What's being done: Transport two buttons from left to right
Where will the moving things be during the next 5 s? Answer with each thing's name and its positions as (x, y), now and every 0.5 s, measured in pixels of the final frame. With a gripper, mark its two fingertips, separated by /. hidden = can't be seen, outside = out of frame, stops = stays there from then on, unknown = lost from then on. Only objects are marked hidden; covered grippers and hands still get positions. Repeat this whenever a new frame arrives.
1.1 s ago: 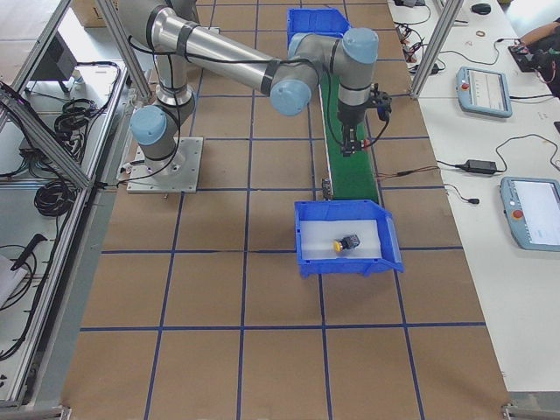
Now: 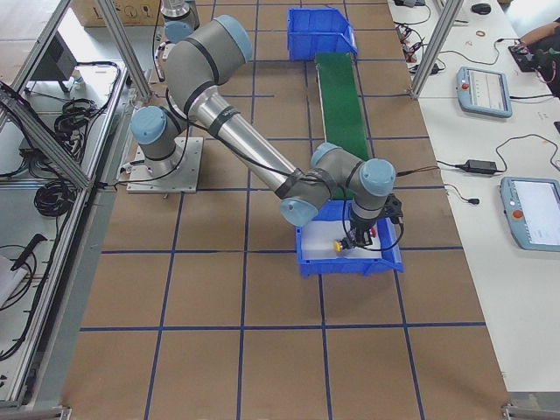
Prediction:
robot's right gripper: (353, 232)/(357, 243) (352, 235)/(355, 246) (357, 231)/(360, 245) (357, 222)/(363, 247) (358, 200)/(365, 226) (350, 149)/(356, 172) (338, 108)/(340, 128) (332, 82)/(331, 99) (330, 73)/(329, 89) stops

